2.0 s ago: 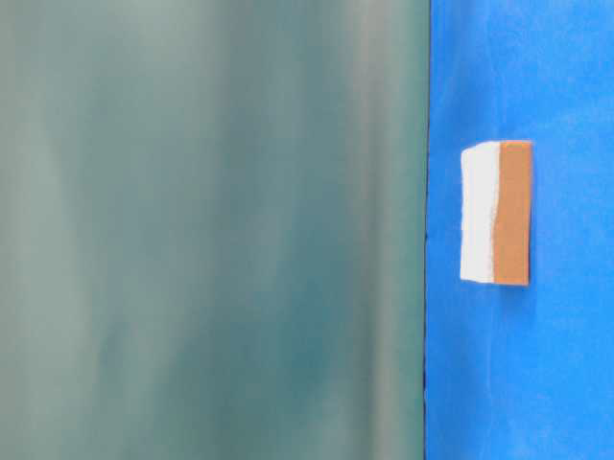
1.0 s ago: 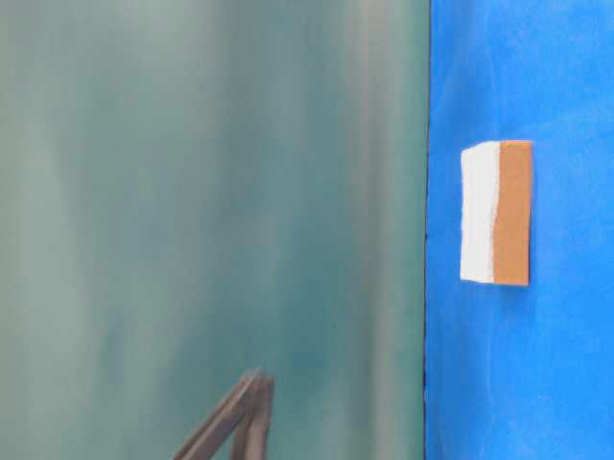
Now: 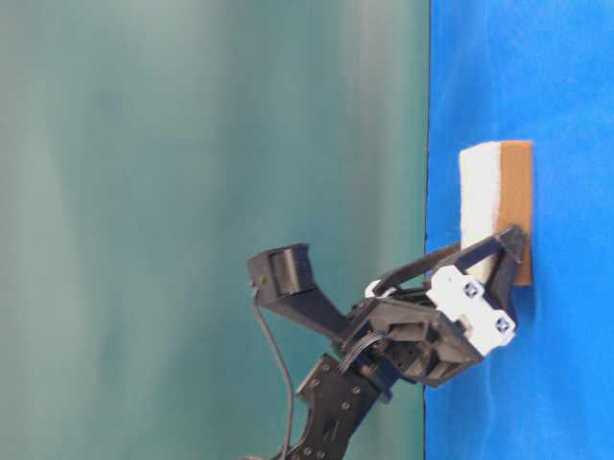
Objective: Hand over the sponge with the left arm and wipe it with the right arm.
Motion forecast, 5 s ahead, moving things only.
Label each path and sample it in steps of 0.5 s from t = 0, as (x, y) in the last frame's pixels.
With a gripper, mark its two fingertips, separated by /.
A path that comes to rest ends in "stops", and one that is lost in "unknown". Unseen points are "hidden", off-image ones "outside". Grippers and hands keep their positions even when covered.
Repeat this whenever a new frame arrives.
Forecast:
orange and white sponge: (496, 213) (485, 216) (432, 230) (353, 230) (362, 237) (363, 237) (364, 239) (366, 241) (369, 242) (373, 239) (378, 235)
left gripper: (522, 230)/(474, 243) (514, 233)/(472, 243) (448, 252)/(425, 254) (373, 261)/(361, 263) (383, 268)/(370, 269) (384, 268)/(371, 269) (385, 271)/(373, 271) (387, 273)/(374, 273) (374, 289)/(363, 289) (321, 351)/(319, 371) (268, 413)/(276, 453)
right gripper: outside outside outside outside (194, 16)/(205, 10) (255, 162)/(248, 50) (307, 197)/(294, 127) (359, 231)/(340, 204) (365, 237)/(354, 226) (368, 232)/(358, 223) (372, 228)/(363, 220)

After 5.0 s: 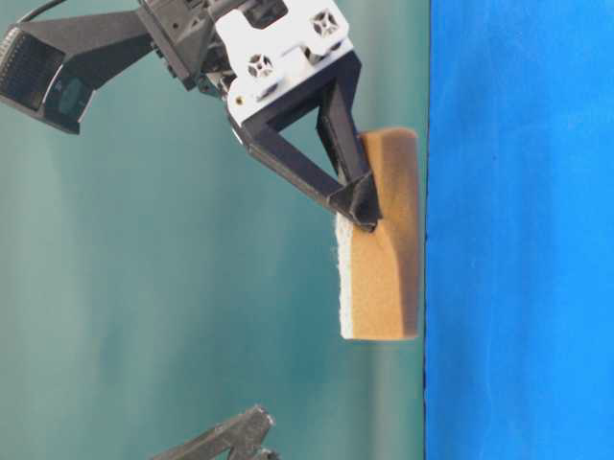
orange and white sponge: (378, 235) (493, 228) (608, 222) (529, 186) (532, 187) (606, 181) (559, 188) (522, 185) (590, 177) (612, 181) (591, 188)
left gripper: (268, 414)/(275, 454) (273, 414)/(282, 455) (279, 415)/(289, 456) (279, 415)/(289, 456) (281, 414)/(291, 456) (290, 412)/(302, 454) stops
right gripper: (372, 228)/(363, 219) (491, 222)/(476, 213) (610, 217)/(589, 207) (525, 184)/(512, 177) (530, 184)/(519, 177) (605, 177)/(604, 174) (552, 184)/(539, 178) (517, 183)/(504, 177) (589, 173)/(585, 169) (612, 176)/(599, 172) (582, 184)/(563, 179)

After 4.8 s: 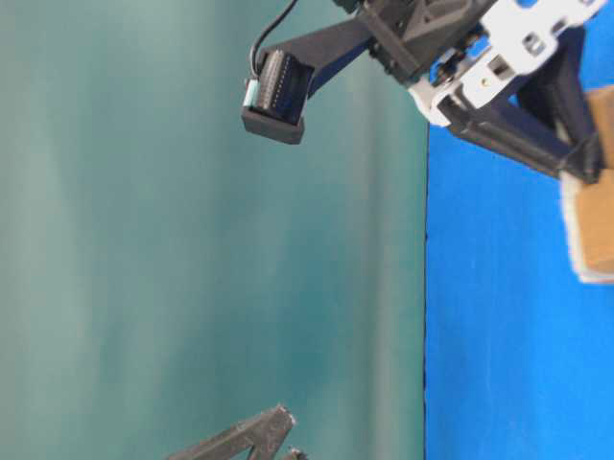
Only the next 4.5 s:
orange and white sponge: (604, 185) (568, 193) (576, 193) (588, 193) stops
left gripper: (290, 412)/(302, 454) (290, 412)/(302, 454) (290, 412)/(302, 454) (290, 412)/(302, 454) (290, 412)/(303, 454) (280, 416)/(293, 455) (239, 433)/(251, 458) outside outside outside
right gripper: (596, 181)/(576, 176) (561, 190)/(542, 184) (576, 188)/(547, 185) (600, 188)/(542, 190) (466, 171)/(429, 177) (349, 149)/(329, 159) (308, 111)/(293, 126) outside outside outside

